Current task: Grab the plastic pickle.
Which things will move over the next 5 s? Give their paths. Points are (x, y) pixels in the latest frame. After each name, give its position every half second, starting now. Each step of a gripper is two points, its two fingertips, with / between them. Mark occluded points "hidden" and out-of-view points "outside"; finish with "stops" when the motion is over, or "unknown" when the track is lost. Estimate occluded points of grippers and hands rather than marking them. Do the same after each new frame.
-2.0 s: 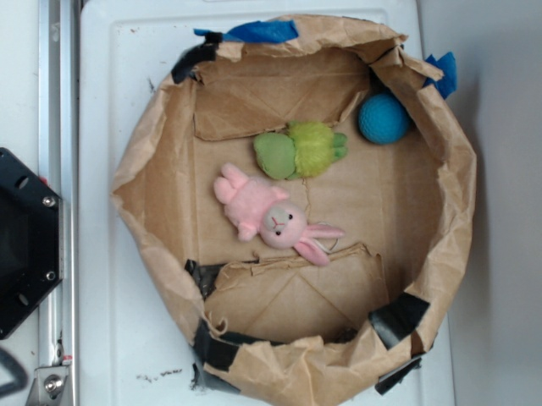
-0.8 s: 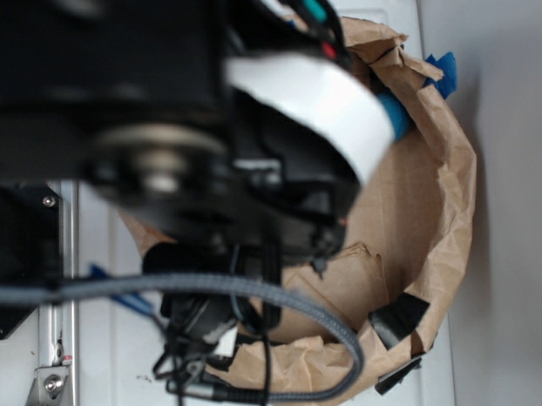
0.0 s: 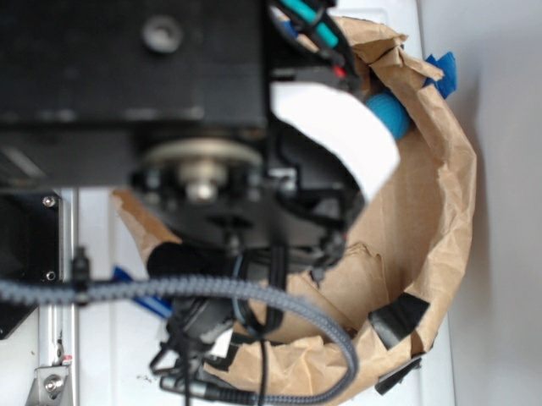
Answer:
blue dimpled ball: (384, 118) (384, 118) (384, 118) (384, 118) (383, 119) (382, 120) (381, 120) (380, 122) (379, 123) (371, 132) (369, 134)
pink plush bunny: hidden hidden (271, 215) (271, 215) (271, 215) (271, 215) (271, 215) (273, 217) (273, 217) (274, 218) (282, 217)
robot gripper: (256, 156)/(256, 250) (277, 169)/(273, 247) (267, 166)/(264, 234) (261, 193)/(258, 257) (276, 222)/(261, 282) (286, 231)/(263, 289) (290, 231)/(263, 288) (289, 233)/(263, 291) (288, 234)/(263, 292) (286, 247)/(262, 304) (281, 258)/(256, 316)

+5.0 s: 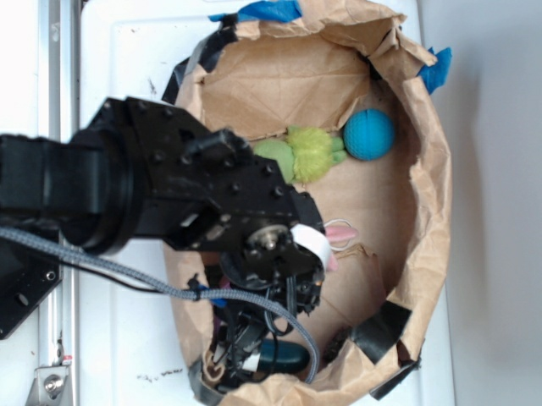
blue dimpled ball: (369, 134) (369, 134) (369, 134) (369, 134) (368, 133) (369, 131) (365, 138) (357, 146) (354, 148) (357, 145) (366, 136)
green plush toy: (299, 156) (299, 156) (299, 154) (299, 151) (296, 144) (294, 147) (292, 153) (292, 155) (291, 156) (290, 156) (285, 154)
pink plush bunny: (282, 217) (283, 218) (286, 215) (291, 205) (289, 192) (286, 197) (280, 200) (280, 201) (279, 201) (277, 200) (271, 196)
robot gripper: (281, 258)/(256, 316) (284, 261)/(257, 318) (285, 260)/(263, 319) (285, 255)/(273, 316) (280, 250)/(270, 312) (289, 260)/(271, 320) (308, 271)/(283, 328) (317, 285)/(291, 342) (312, 300)/(292, 359) (288, 291)/(277, 352) (279, 286)/(268, 347)

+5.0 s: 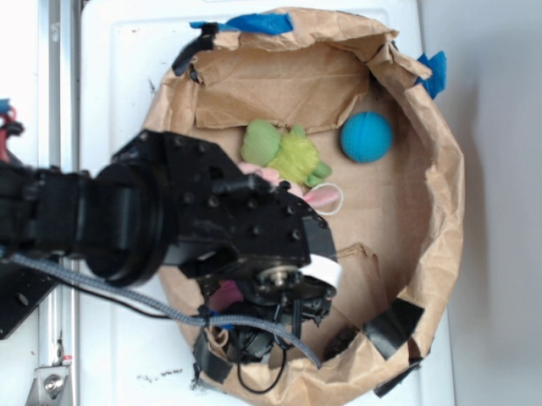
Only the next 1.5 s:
blue dimpled ball: (366, 136) (364, 138) (367, 135) (372, 125)
robot gripper: (279, 286)/(268, 347) (277, 296)/(270, 352) (272, 285)/(268, 322) (262, 225)/(258, 264)

